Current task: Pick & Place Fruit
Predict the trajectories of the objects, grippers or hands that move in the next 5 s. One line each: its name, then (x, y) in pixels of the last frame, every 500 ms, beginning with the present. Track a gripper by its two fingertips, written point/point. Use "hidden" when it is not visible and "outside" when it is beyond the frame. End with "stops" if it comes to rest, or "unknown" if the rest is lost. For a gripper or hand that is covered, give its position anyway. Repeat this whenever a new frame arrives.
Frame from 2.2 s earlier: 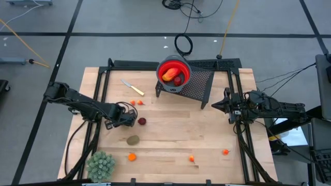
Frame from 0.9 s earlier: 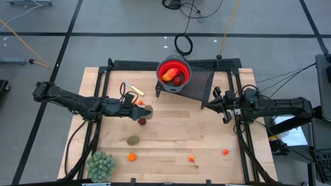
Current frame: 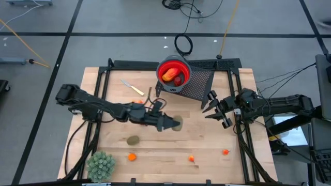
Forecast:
brown kiwi: (177, 123) (189, 131) (188, 134) (187, 136) (187, 136) (187, 136) (187, 135) (189, 133) (190, 132) (193, 117) (194, 101)
robot's left gripper: (180, 121)/(181, 123) (191, 129)/(193, 132) (190, 133)/(191, 136) (188, 134)/(191, 137) (189, 134)/(191, 137) (189, 133)/(191, 135) (189, 131)/(191, 134) (188, 131)/(191, 136) (185, 137)/(188, 143) (182, 130)/(186, 137) (172, 121)/(180, 128)
robot's right gripper: (205, 116)/(203, 112) (210, 124)/(204, 116) (201, 133)/(193, 122) (193, 138)/(184, 127) (190, 140)/(183, 130) (190, 139)/(184, 131) (189, 139)/(184, 132) (190, 139)/(184, 132) (192, 135)/(187, 127) (197, 120)/(194, 112) (195, 102)/(195, 93)

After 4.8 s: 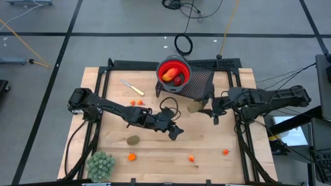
brown kiwi: (194, 107) (193, 92) (189, 83) (186, 77) (183, 72) (180, 66) (175, 67) (176, 69) (176, 72) (176, 73) (175, 74)
robot's left gripper: (177, 123)/(184, 130) (168, 120)/(176, 126) (163, 116)/(169, 121) (157, 113)/(157, 113) (149, 109)/(149, 109) (143, 106)/(143, 106) (137, 103)/(137, 103) (132, 100)/(132, 100) (130, 100)/(131, 100) stops
robot's right gripper: (196, 109)/(195, 101) (194, 92)/(195, 83) (188, 86)/(189, 78) (186, 80)/(188, 72) (184, 75)/(186, 67) (180, 69)/(182, 63) (174, 69)/(177, 63) (175, 72)/(178, 66) (176, 75)/(178, 68) (175, 77)/(177, 71) (174, 78)/(176, 71)

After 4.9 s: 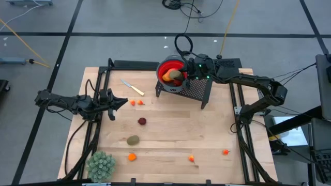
brown kiwi: (175, 74) (175, 74) (175, 74) (175, 74) (175, 74) (173, 79) stops
robot's left gripper: (128, 100)/(128, 100) (128, 100)/(128, 100) (128, 100)/(128, 100) (128, 100)/(129, 101) (129, 100)/(129, 101) (129, 100)/(129, 101) (129, 100)/(129, 101) (129, 100)/(129, 101) (130, 101)/(130, 101) (137, 103)/(137, 103) (147, 110)/(147, 111)
robot's right gripper: (174, 78)/(176, 71) (174, 78)/(177, 71) (174, 78)/(176, 71) (174, 78)/(176, 71) (174, 78)/(176, 71) (174, 78)/(177, 69) (178, 73)/(180, 67) (192, 74)/(192, 73) (202, 75)/(202, 75) (208, 81)/(208, 81) (216, 85)/(216, 85)

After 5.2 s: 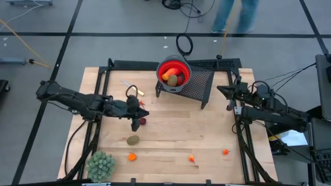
robot's left gripper: (150, 113)/(150, 114) (151, 124)/(151, 124) (145, 136)/(145, 137) (139, 139)/(139, 139) (135, 139)/(136, 141) (130, 135)/(137, 142) (131, 133)/(137, 144) (127, 132)/(133, 143) (127, 135)/(132, 146) (130, 136)/(134, 146) (132, 138)/(134, 144)
robot's right gripper: (217, 87)/(217, 87) (215, 95)/(215, 95) (213, 100)/(213, 100) stops

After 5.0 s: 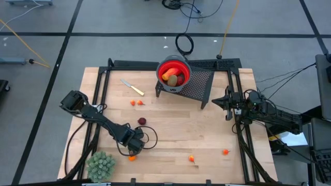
brown kiwi: hidden hidden (151, 118) (155, 116) (145, 116) (146, 109) (147, 97) (148, 85) (154, 77) (158, 69) (165, 67)
robot's left gripper: (132, 138)/(134, 144) (143, 129)/(146, 135) (156, 117)/(159, 123) (163, 113)/(162, 122) (152, 114)/(149, 126) (154, 99)/(153, 108) (151, 82)/(151, 84) (153, 83)/(156, 87) (160, 74)/(164, 80) (160, 66)/(165, 72) (166, 65)/(171, 71)

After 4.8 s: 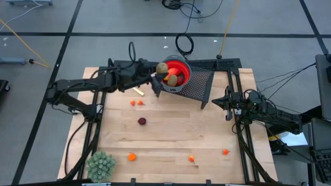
brown kiwi: (162, 69) (170, 66) (170, 65) (170, 65) (170, 65) (169, 67) (168, 69) (167, 71) (167, 73) (166, 77) (166, 77)
robot's left gripper: (164, 66)/(168, 72) (172, 63)/(176, 70) (177, 63)/(181, 70) (171, 63)/(175, 69) (170, 64)/(174, 70) (169, 71)/(173, 77) (166, 70)/(171, 75) (166, 71)/(170, 76) (165, 70)/(170, 77) (164, 67)/(169, 73) (166, 81)/(169, 86)

